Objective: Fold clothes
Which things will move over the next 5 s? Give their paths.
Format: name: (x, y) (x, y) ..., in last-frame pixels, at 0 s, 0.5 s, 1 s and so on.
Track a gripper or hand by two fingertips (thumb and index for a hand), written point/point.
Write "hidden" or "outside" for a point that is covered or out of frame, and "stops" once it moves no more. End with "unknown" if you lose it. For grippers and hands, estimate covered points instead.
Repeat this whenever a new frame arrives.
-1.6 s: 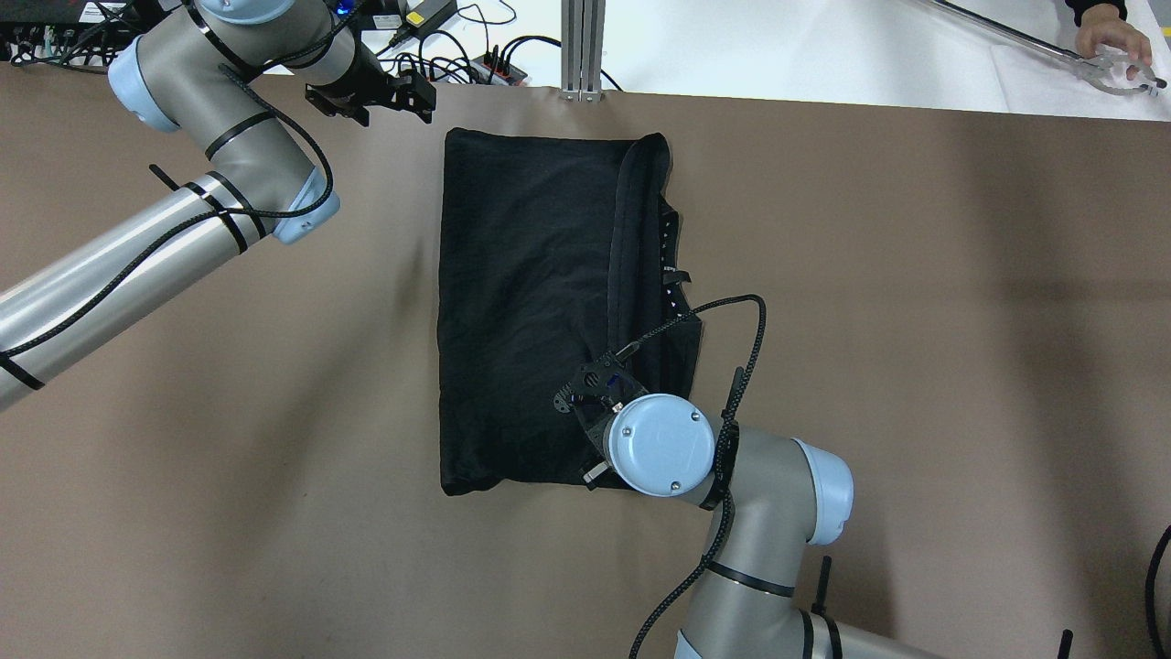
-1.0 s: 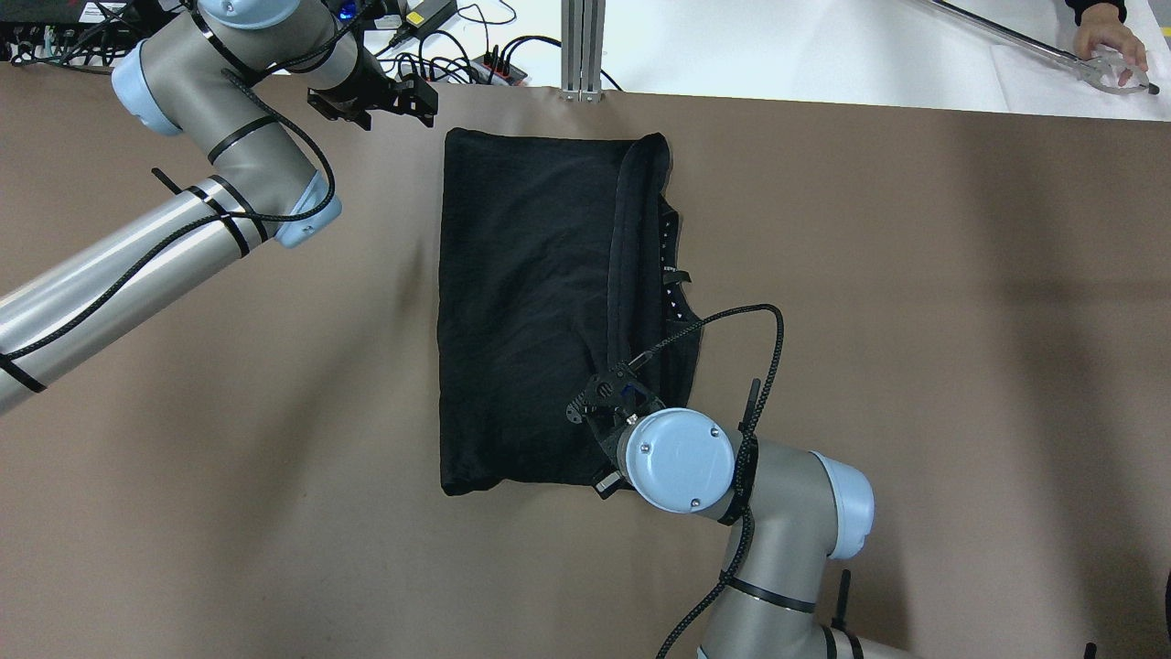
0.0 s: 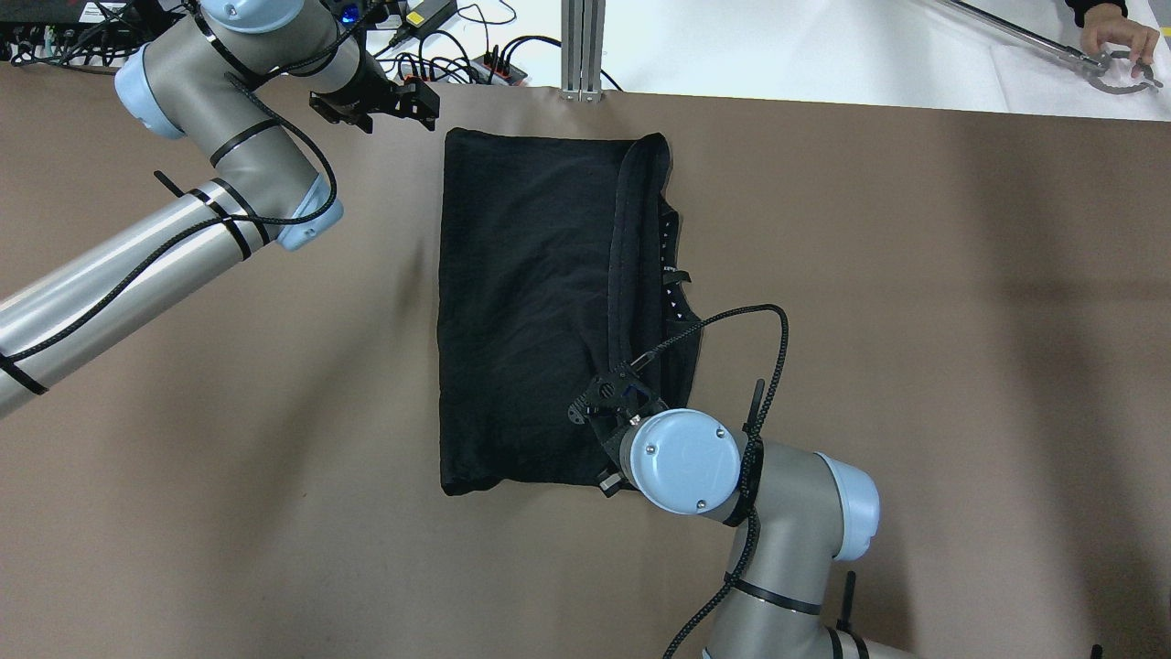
black garment: (556, 309) (565, 321) (573, 332) (576, 337) (576, 337) (583, 338) (592, 339) stops
human hand: (1096, 57)/(1136, 71) (1092, 57)/(1134, 73) (1088, 57)/(1132, 74) (1087, 57)/(1131, 75) (1087, 57)/(1131, 75) (1087, 57)/(1131, 75) (1087, 50)/(1124, 64) (1089, 37)/(1111, 44) outside outside outside
robot's right gripper: (634, 451)/(635, 451) (700, 477)/(701, 476) (679, 484)/(716, 465) (647, 433)/(704, 406) (666, 433)/(719, 402) (693, 422)/(744, 390) (737, 395)/(787, 362) (717, 374)/(771, 346) (682, 358)/(737, 336) (694, 349)/(748, 327) (750, 314)/(804, 288)

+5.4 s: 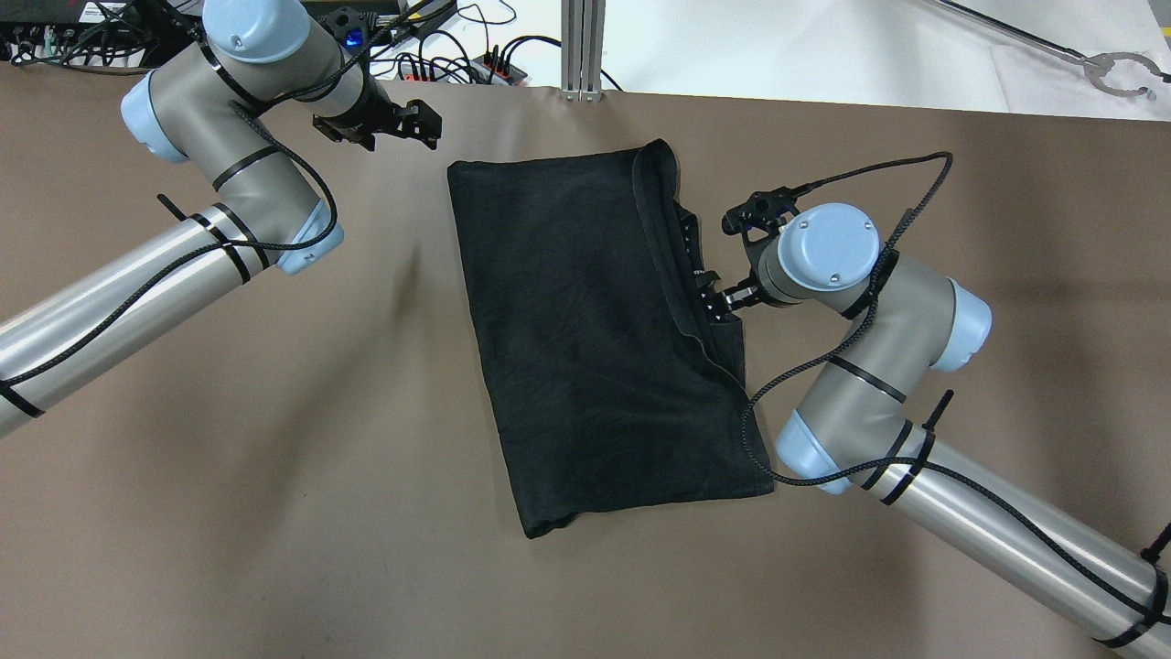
black garment: (597, 341) (597, 341) (597, 341) (599, 342) (626, 352) (646, 361) stops
robot's right gripper: (734, 301)/(789, 278) (678, 320)/(728, 303) (688, 336)/(697, 332) (709, 336)/(710, 335) (763, 368)/(763, 368) (748, 370)/(776, 358) (703, 306)/(759, 287) (736, 271)/(792, 253) (717, 256)/(773, 242) (706, 272)/(761, 259) (763, 267)/(818, 249)

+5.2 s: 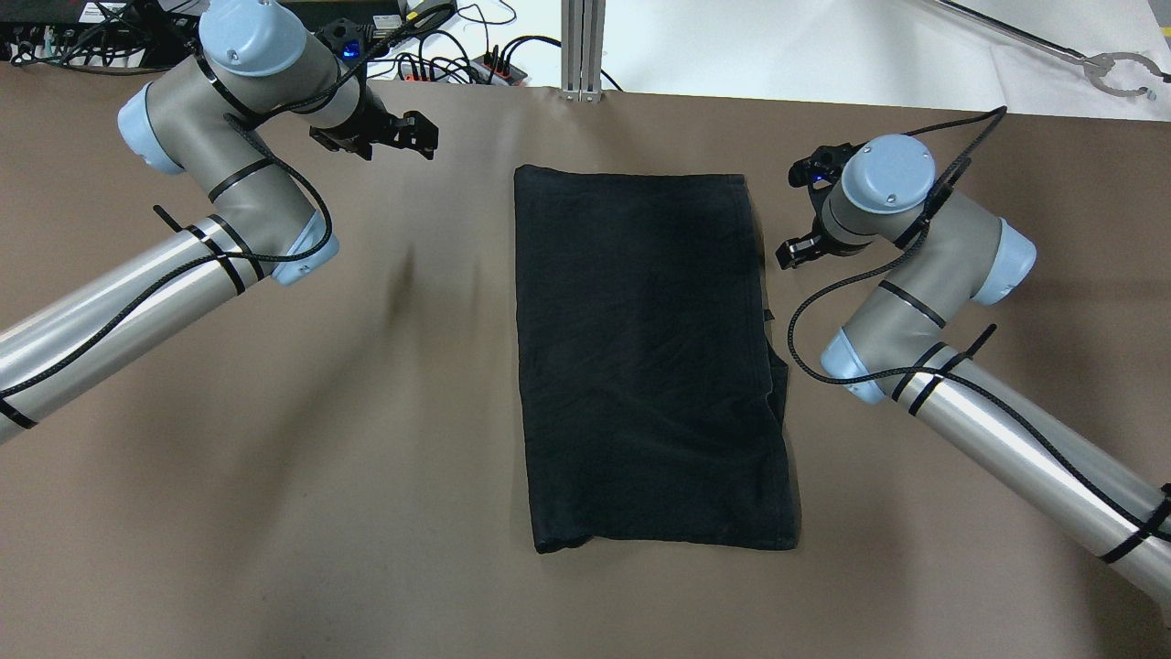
black garment: (648, 361) (648, 361) (648, 361) (648, 361) (648, 361) (629, 362) (603, 365) (579, 368) (565, 372) stops
robot's left gripper: (372, 155)/(429, 154) (370, 161)/(427, 157) (390, 281)/(446, 270) (459, 358)/(514, 343) (500, 366)/(545, 353) (524, 364)/(540, 359) (517, 348)/(518, 348) (452, 356)/(453, 355) (402, 366)/(430, 359) (370, 460)/(425, 433) (399, 526)/(446, 485)
robot's right gripper: (798, 262)/(852, 242) (780, 258)/(837, 246) (746, 277)/(807, 277) (741, 282)/(802, 282) (740, 283)/(801, 282) (741, 283)/(802, 282) (741, 283)/(802, 282) (738, 287)/(799, 286) (723, 292)/(784, 296) (679, 316)/(739, 333) (665, 317)/(725, 341)

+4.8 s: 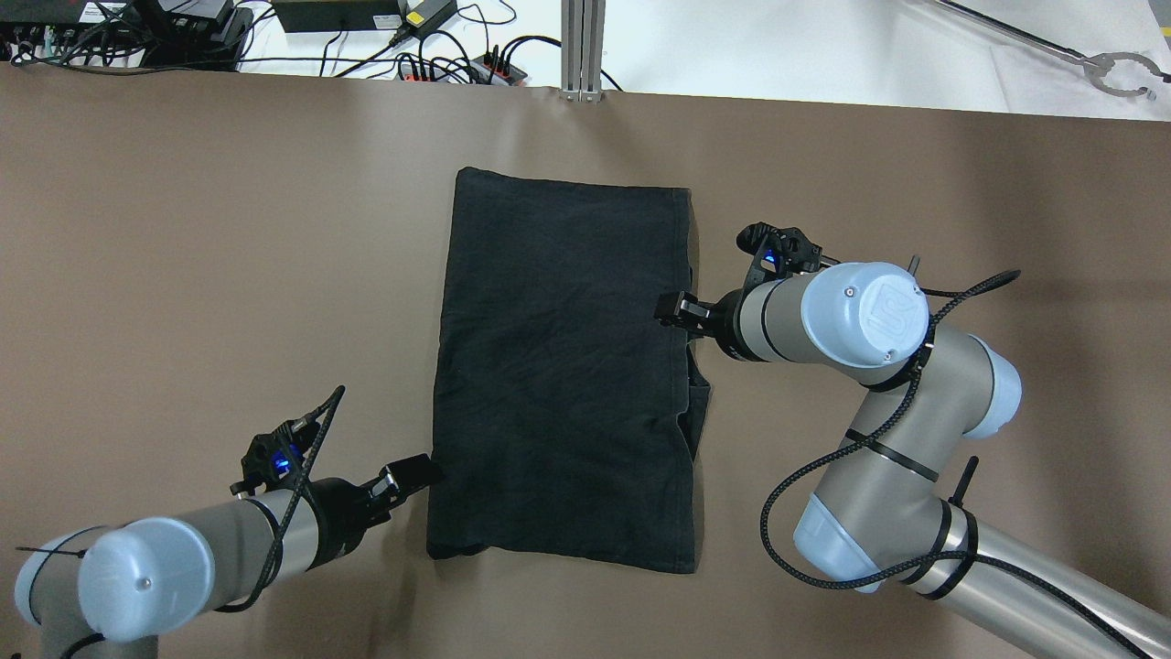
robot's left gripper: (391, 508)/(440, 471) (409, 536)/(455, 495) (423, 536)/(467, 497) (439, 530)/(473, 499) (462, 514)/(464, 512) (462, 515)/(464, 514) (461, 515)/(462, 514) (460, 515)/(461, 513) (461, 514)/(462, 512) (464, 511)/(465, 510) (470, 505)/(471, 504)
robot's right gripper: (667, 318)/(726, 341) (666, 318)/(724, 342) (665, 318)/(724, 342) (665, 318)/(724, 342) (654, 336)/(709, 365) (647, 402)/(698, 437) (653, 435)/(705, 467) (650, 441)/(693, 468) (653, 447)/(675, 462) (656, 461)/(661, 464) (653, 474)/(655, 476)

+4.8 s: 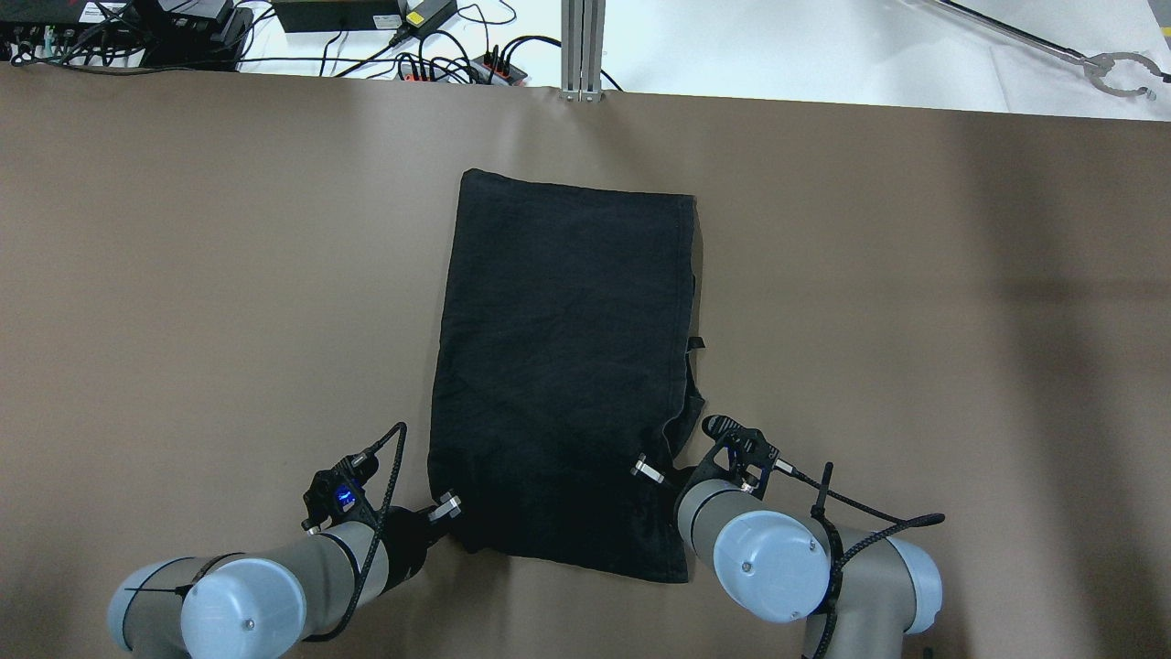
black garment: (567, 377) (575, 409) (589, 429) (593, 376) (596, 370) (602, 350) (607, 337) (609, 331) stops
robot's left gripper: (467, 509)/(468, 508) (469, 503)/(471, 502) (452, 457)/(454, 456) (465, 318)/(467, 316) (495, 265)/(497, 264) (502, 260)/(504, 260) (488, 251)/(516, 241) (462, 239)/(523, 216) (452, 243)/(513, 221) (445, 247)/(505, 225) (428, 257)/(488, 234)
robot's right gripper: (659, 471)/(661, 472) (641, 494)/(643, 495) (659, 517)/(662, 518) (705, 424)/(708, 425) (708, 398)/(711, 399) (702, 346)/(704, 347) (697, 277)/(708, 282) (653, 273)/(710, 297) (638, 370)/(652, 375) (662, 366)/(662, 366) (680, 262)/(680, 262)

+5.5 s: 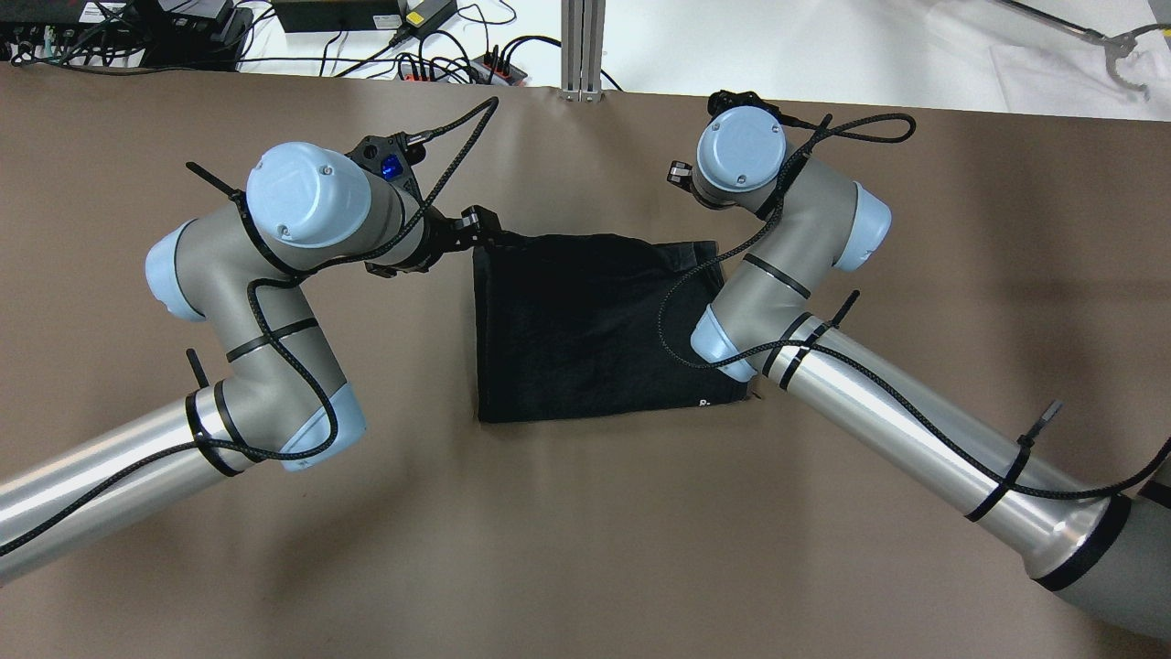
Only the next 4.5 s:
robot's left gripper: (428, 264)/(488, 242) (461, 309)/(516, 292) (509, 292)/(516, 290) (484, 217)/(485, 217) (464, 165)/(464, 164) (376, 182)/(410, 173) (79, 171)/(147, 175) outside outside outside
robot's right gripper: (710, 195)/(711, 195) (686, 185)/(713, 193) (679, 187)/(736, 202) (682, 197)/(739, 212) (678, 198)/(735, 212) (727, 243)/(786, 245) (941, 263)/(1010, 246) outside outside outside

